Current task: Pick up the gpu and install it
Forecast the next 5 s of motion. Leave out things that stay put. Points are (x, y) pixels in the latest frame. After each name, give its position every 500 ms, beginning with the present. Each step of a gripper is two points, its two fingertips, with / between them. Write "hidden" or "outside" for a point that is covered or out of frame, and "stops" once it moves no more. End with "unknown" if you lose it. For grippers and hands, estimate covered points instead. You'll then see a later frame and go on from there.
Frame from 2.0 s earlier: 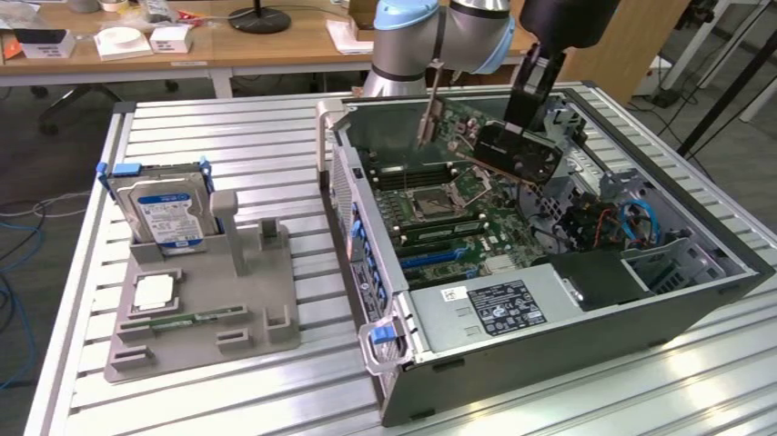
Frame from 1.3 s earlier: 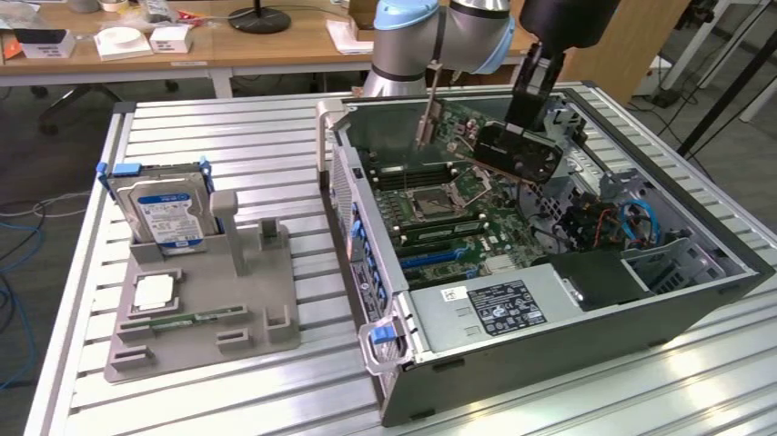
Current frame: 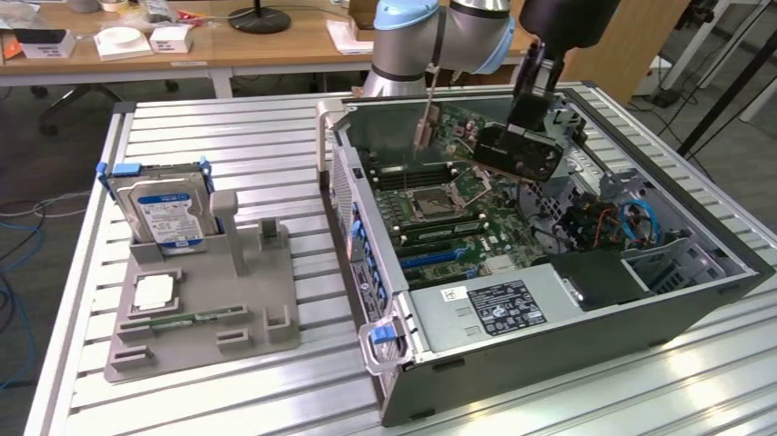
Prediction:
graphics card: (490, 138) (490, 138) (490, 138) (488, 137) (484, 131) (478, 124) stops
gripper: (509, 141)/(507, 148) (508, 141)/(507, 148) (508, 141)/(507, 149) (507, 139)/(506, 147) (502, 133)/(502, 141) (497, 125)/(496, 134) stops

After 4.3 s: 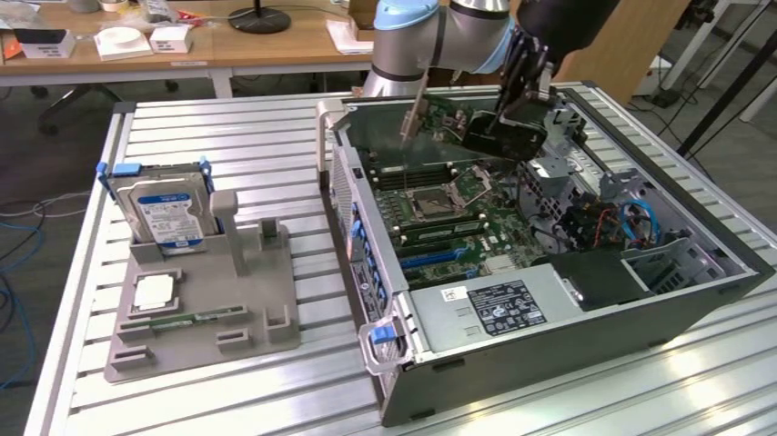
graphics card: (475, 126) (476, 128) (477, 131) (478, 133) (479, 135) (482, 138) (487, 142) stops
gripper: (495, 126)/(496, 135) (496, 127)/(498, 137) (498, 129)/(500, 138) (498, 132)/(500, 142) (499, 133)/(502, 142) (502, 135)/(504, 144) (505, 137)/(507, 147) stops

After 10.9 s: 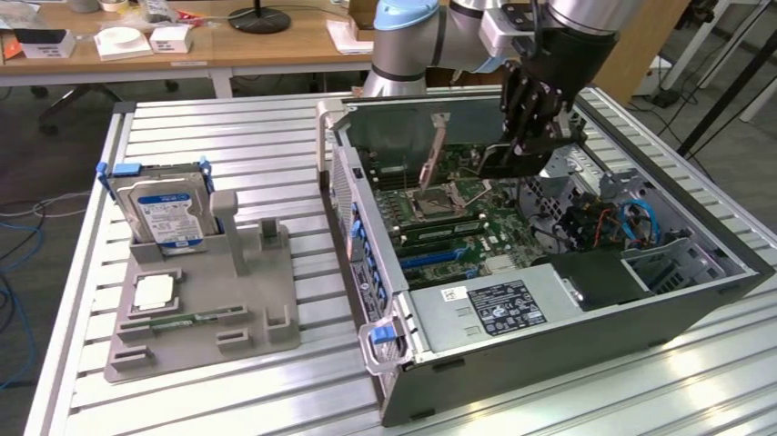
gripper: (504, 153)/(509, 163) (505, 156)/(510, 165) (506, 158)/(511, 168) (506, 158)/(511, 168) (506, 159)/(512, 169) (507, 160)/(512, 170) (508, 162)/(513, 172) (508, 165)/(512, 175) stops

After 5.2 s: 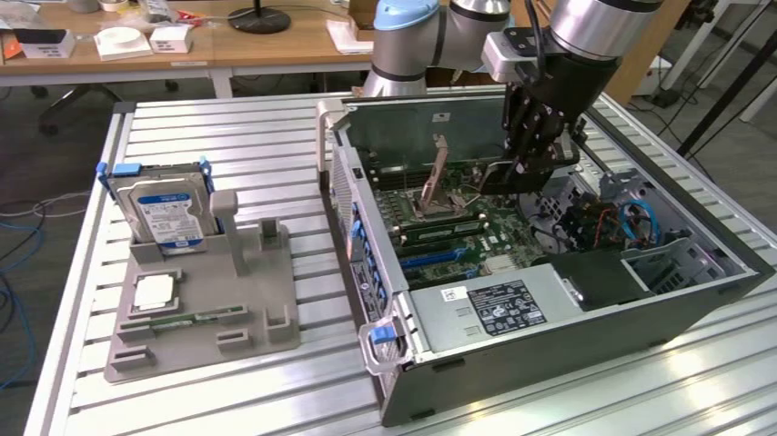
graphics card: (487, 177) (487, 178) (486, 179) (486, 180) (486, 180) (486, 180) (486, 180) (486, 182) (485, 185) (484, 191) (481, 197)
gripper: (506, 170)/(511, 180) (506, 171)/(510, 181) (505, 173)/(510, 183) (505, 173)/(509, 183) (505, 173)/(509, 183) (505, 173)/(509, 183) (505, 173)/(509, 183) (505, 174)/(509, 184) (505, 177)/(510, 187) (503, 183)/(508, 193) (501, 189)/(506, 199)

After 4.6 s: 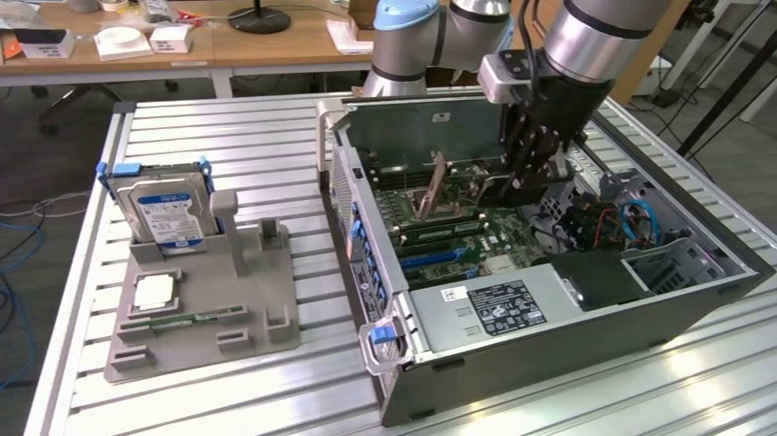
graphics card: (483, 193) (481, 198) (482, 202) (481, 203) (479, 204) (476, 206) (473, 207) (470, 209) (467, 212) (464, 216) (460, 221)
gripper: (503, 184)/(507, 194) (501, 189)/(506, 200) (502, 193)/(507, 203) (502, 193)/(507, 203) (499, 195)/(504, 205) (493, 199)/(497, 209) (491, 200)/(496, 211) (491, 201)/(496, 211) (490, 202)/(494, 212) (483, 207)/(488, 217) (479, 212)/(483, 222)

